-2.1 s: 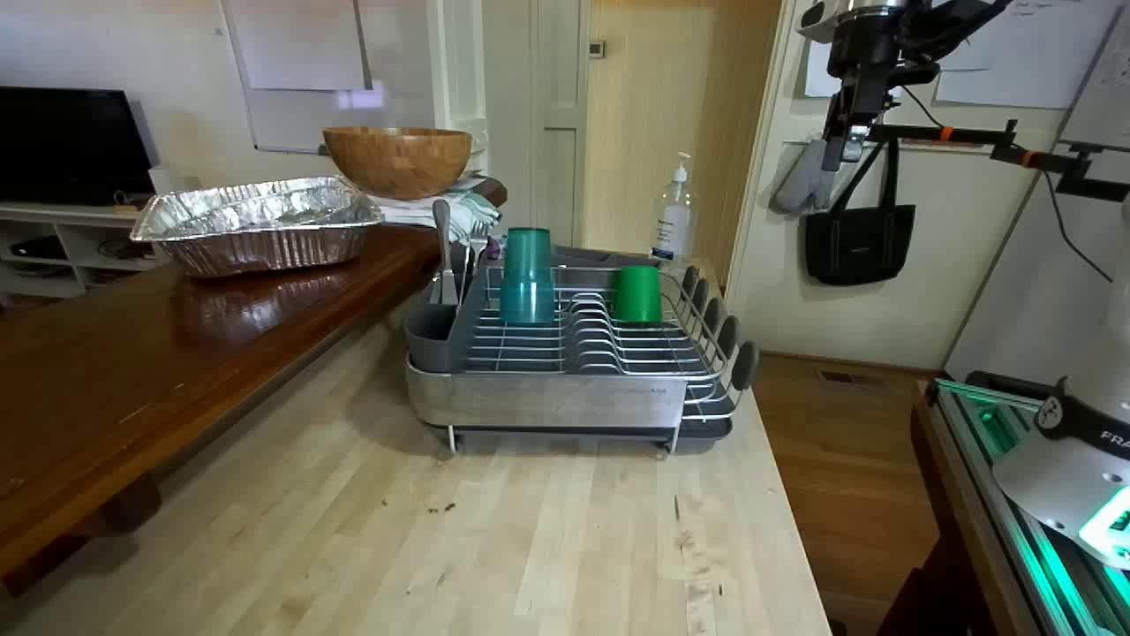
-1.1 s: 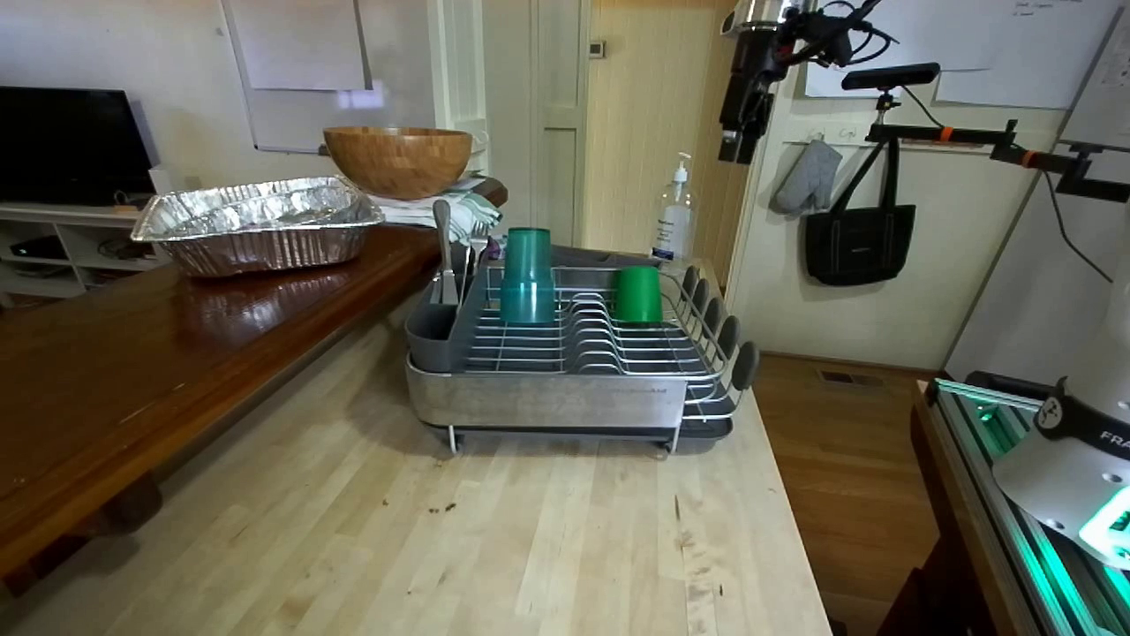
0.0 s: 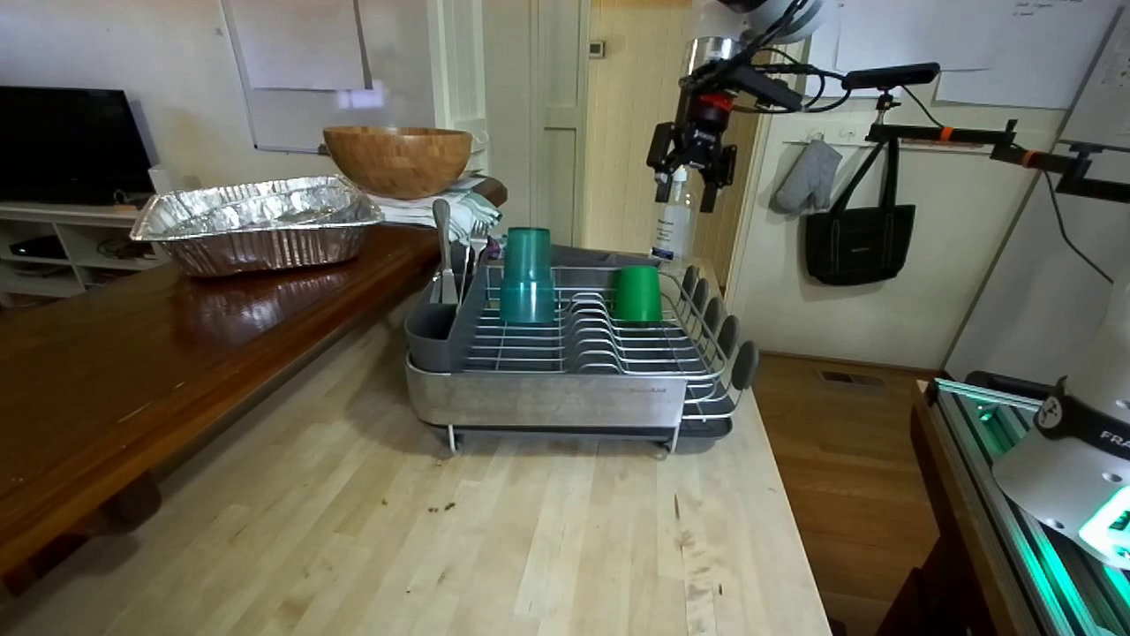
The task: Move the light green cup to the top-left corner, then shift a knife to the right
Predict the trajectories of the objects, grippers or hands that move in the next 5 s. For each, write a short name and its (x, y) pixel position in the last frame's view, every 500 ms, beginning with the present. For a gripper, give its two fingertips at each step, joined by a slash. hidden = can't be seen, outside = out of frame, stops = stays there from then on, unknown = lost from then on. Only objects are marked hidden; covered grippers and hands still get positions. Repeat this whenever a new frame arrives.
light green cup: (637, 293) (637, 293) (637, 293) (637, 293) (636, 293) (622, 270) (600, 240) (598, 236) (568, 218) (512, 191) (458, 171)
gripper: (705, 214)/(664, 206) (674, 248)/(627, 245) (664, 261)/(615, 261) (666, 273)/(616, 274) (660, 280)/(623, 282) (644, 254)/(609, 256) (619, 217)/(586, 226) (614, 210)/(588, 220) (585, 195)/(559, 208) (521, 160)/(503, 180) (463, 135)/(463, 156)

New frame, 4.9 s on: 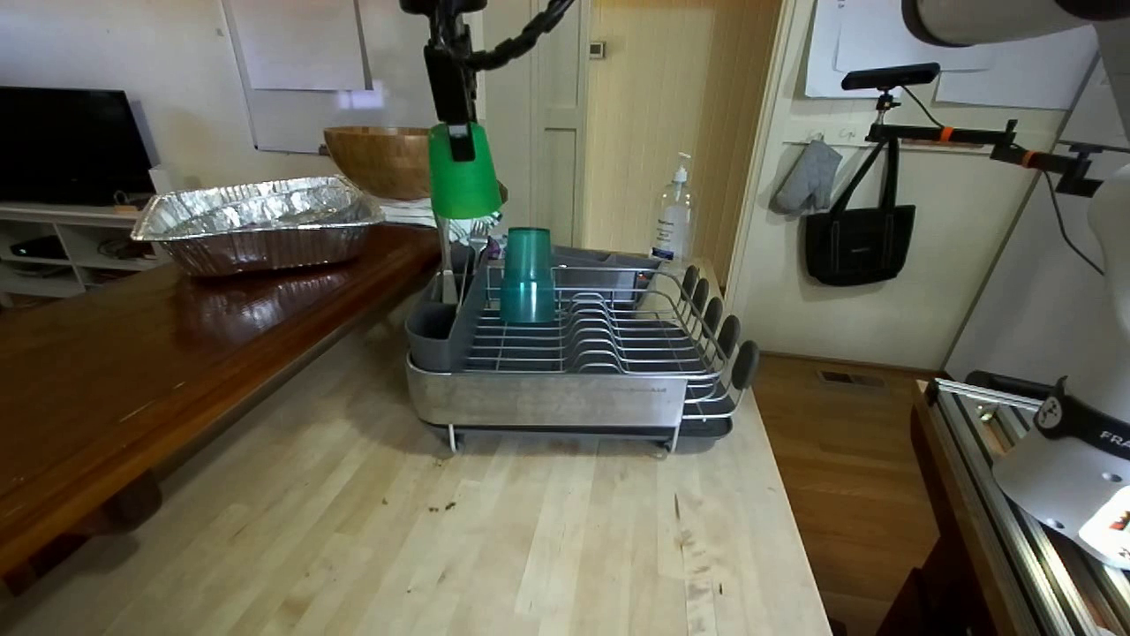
light green cup: (463, 171) (429, 170) (395, 168) (359, 167) (311, 183) (357, 226) (423, 260) (428, 270) (423, 278) stops
gripper: (469, 138)/(466, 159) (447, 137)/(453, 158) (443, 138)/(450, 160) (360, 127)/(376, 156) (303, 150)/(331, 177) (357, 200)/(391, 217) (410, 229)/(447, 239) (416, 242)/(452, 253) (406, 246)/(442, 259) (394, 238)/(446, 257) (370, 195)/(428, 217)

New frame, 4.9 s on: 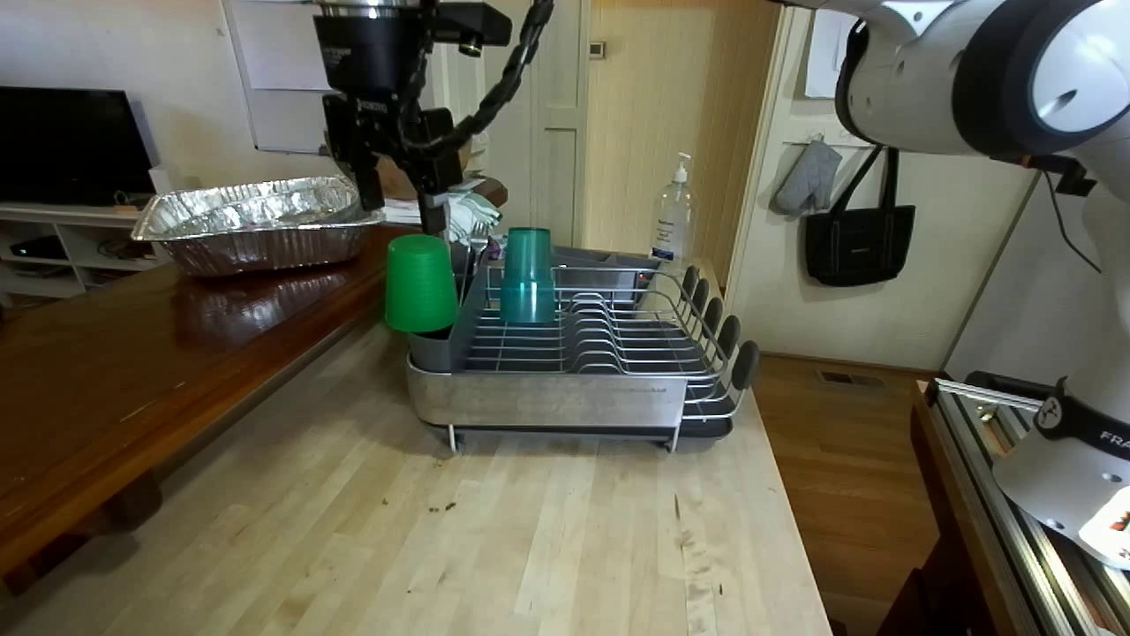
gripper: (377, 209)/(434, 230) (356, 83)/(406, 119) (392, 51)/(423, 90) (405, 119)/(457, 146) (398, 143)/(460, 164) (430, 189)/(499, 190) (449, 201)/(517, 195) (448, 200)/(516, 194) (452, 198)/(519, 193) (453, 200)/(519, 194) (427, 206)/(494, 205)

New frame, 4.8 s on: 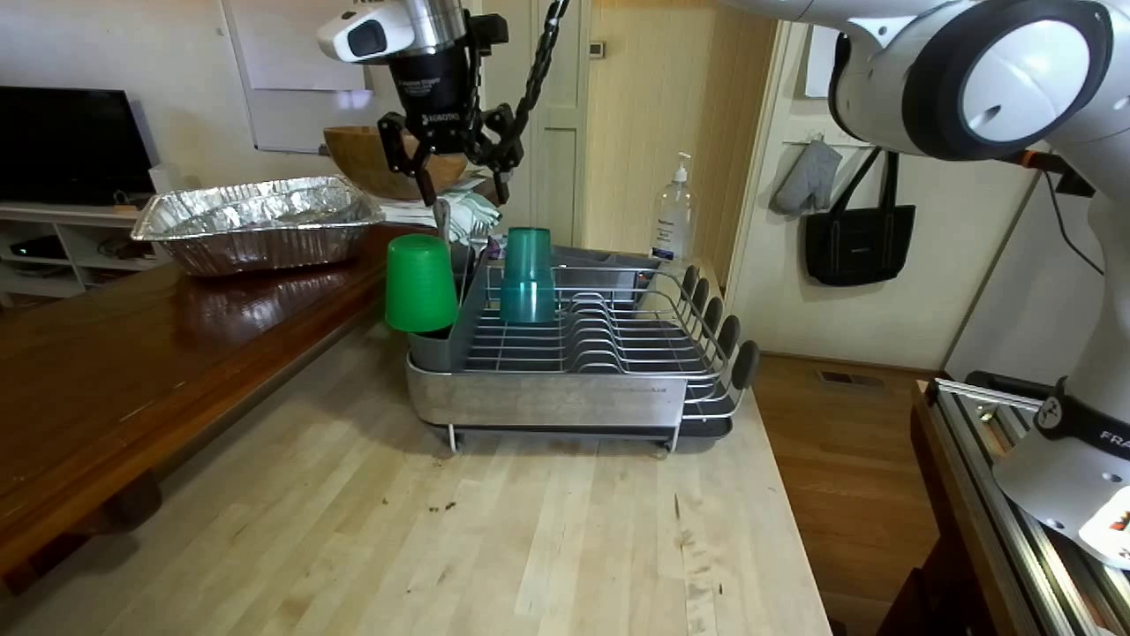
silver table knife: (463, 291) (463, 291) (462, 291) (460, 277) (462, 228) (502, 147) (581, 106) (596, 119) (584, 150) (573, 180) (567, 184)
gripper: (435, 202)/(502, 200) (429, 215)/(495, 213) (455, 235)/(486, 233) (469, 227)/(471, 227) (479, 158)/(480, 158) (518, 66)/(519, 66) (610, 9)/(611, 9) (615, 100)/(616, 100) (608, 146)/(609, 146) (570, 122)/(571, 121) (558, 128)/(559, 128)

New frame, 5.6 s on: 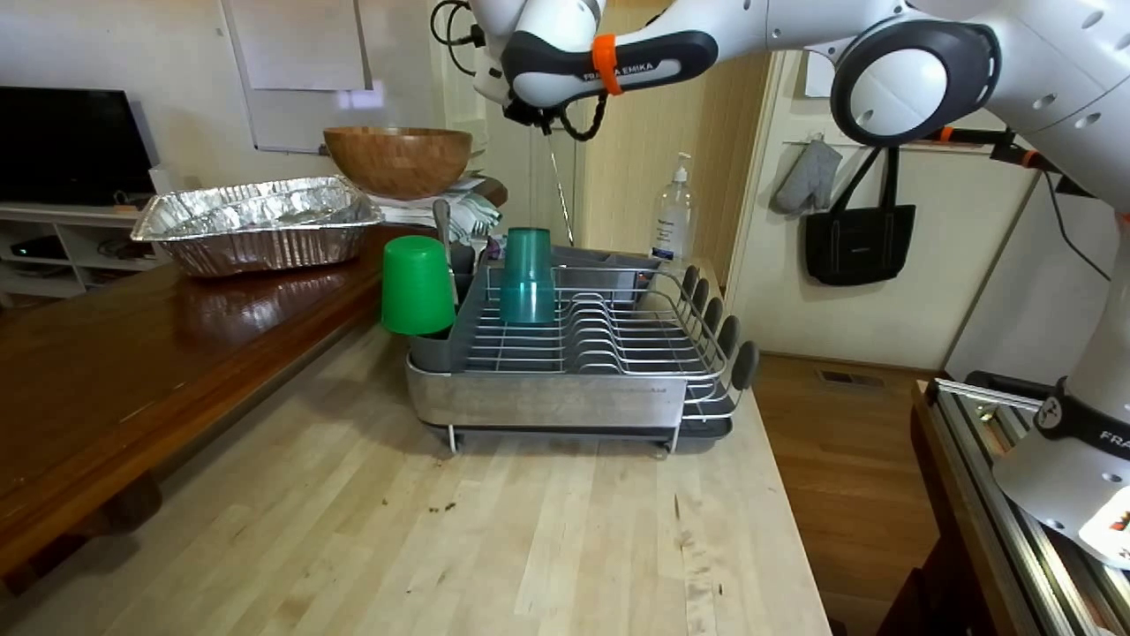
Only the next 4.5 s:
silver table knife: (560, 186) (565, 191) (572, 216) (570, 219) (568, 222) (571, 227) (591, 239) (608, 247) (627, 274) (627, 274)
gripper: (547, 128)/(548, 127) (543, 137)/(544, 137) (548, 165)/(549, 164) (568, 170)/(569, 169) (546, 175)/(547, 174) (531, 190)/(532, 190) (540, 222)/(541, 222) (574, 219)/(574, 218) (598, 250)/(610, 237) (563, 221)/(598, 202)

